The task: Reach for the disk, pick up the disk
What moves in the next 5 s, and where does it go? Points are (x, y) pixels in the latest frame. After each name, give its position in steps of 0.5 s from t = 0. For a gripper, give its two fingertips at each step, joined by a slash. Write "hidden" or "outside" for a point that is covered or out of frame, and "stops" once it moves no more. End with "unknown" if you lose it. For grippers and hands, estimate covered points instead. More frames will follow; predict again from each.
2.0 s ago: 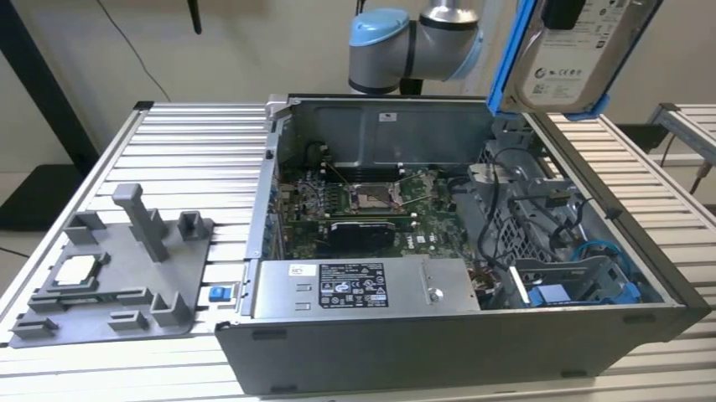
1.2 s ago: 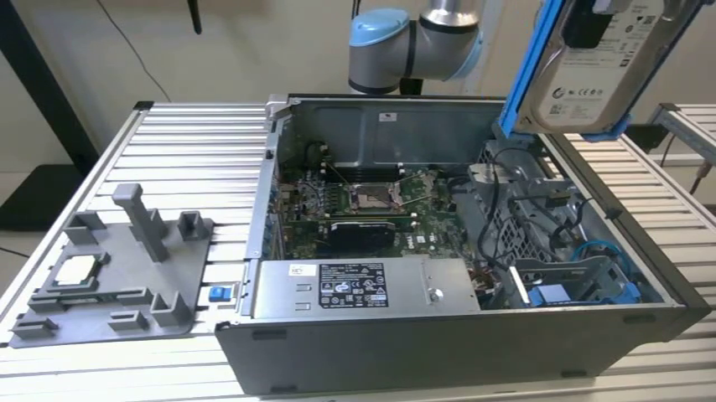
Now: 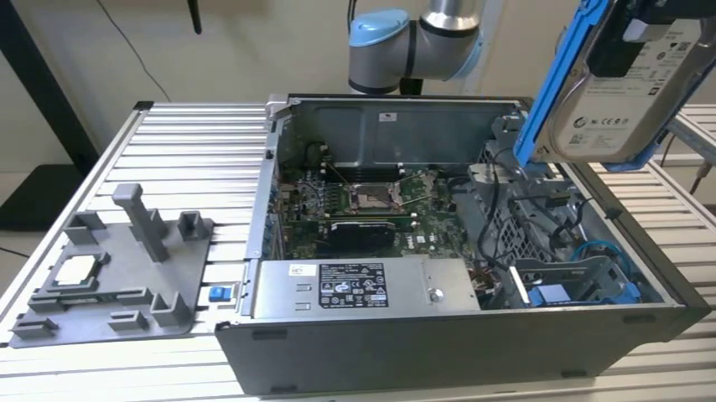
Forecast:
hard disk in blue caddy: (629, 68) (630, 70) (631, 72) (630, 74) (629, 77) (626, 83) (622, 89) (618, 96) (616, 103) (616, 111) (622, 120)
gripper: (611, 62)/(611, 62) (613, 65)/(613, 65) (613, 66)/(613, 66) (612, 67)/(612, 67) (610, 71)/(610, 71) (607, 77)/(607, 77) (603, 84)/(603, 84) (600, 92)/(600, 92) (596, 101)/(596, 101) (598, 110)/(598, 110) (604, 117)/(604, 117)

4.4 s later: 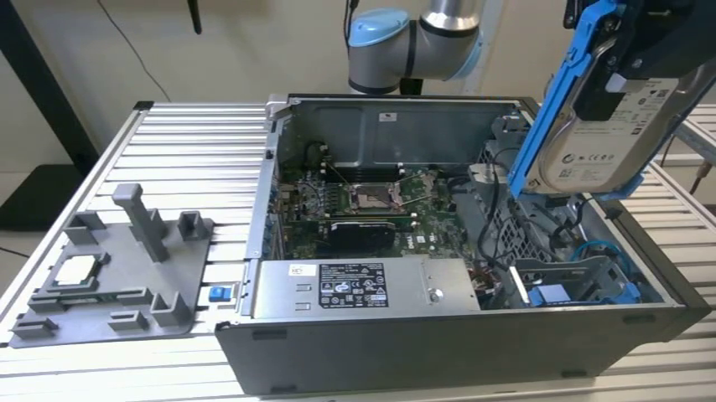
hard disk in blue caddy: (615, 109) (621, 118) (624, 126) (624, 131) (622, 134) (621, 135) (619, 138) (616, 142) (613, 147) (614, 156) (622, 165)
gripper: (597, 108)/(597, 108) (603, 116)/(603, 116) (605, 124)/(605, 124) (603, 131)/(603, 131) (603, 132)/(603, 132) (602, 133)/(602, 133) (601, 136)/(601, 136) (598, 139)/(598, 139) (595, 146)/(595, 146) (593, 155)/(593, 155) (606, 165)/(606, 165)

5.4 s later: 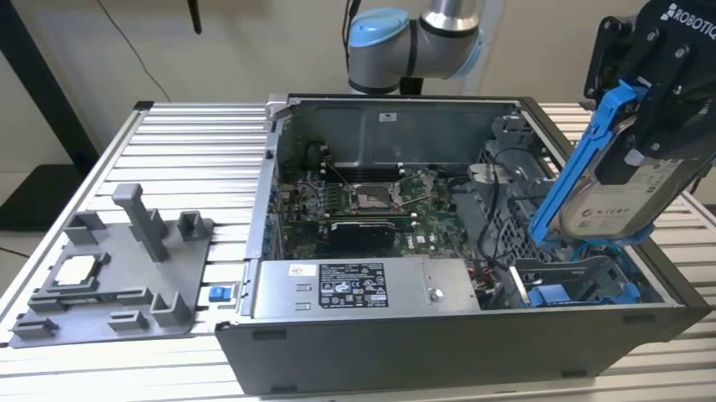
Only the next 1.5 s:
hard disk in blue caddy: (632, 172) (637, 179) (637, 188) (634, 199)
gripper: (615, 171)/(615, 171) (620, 178)/(620, 178) (621, 188)/(621, 188) (618, 199)/(618, 199)

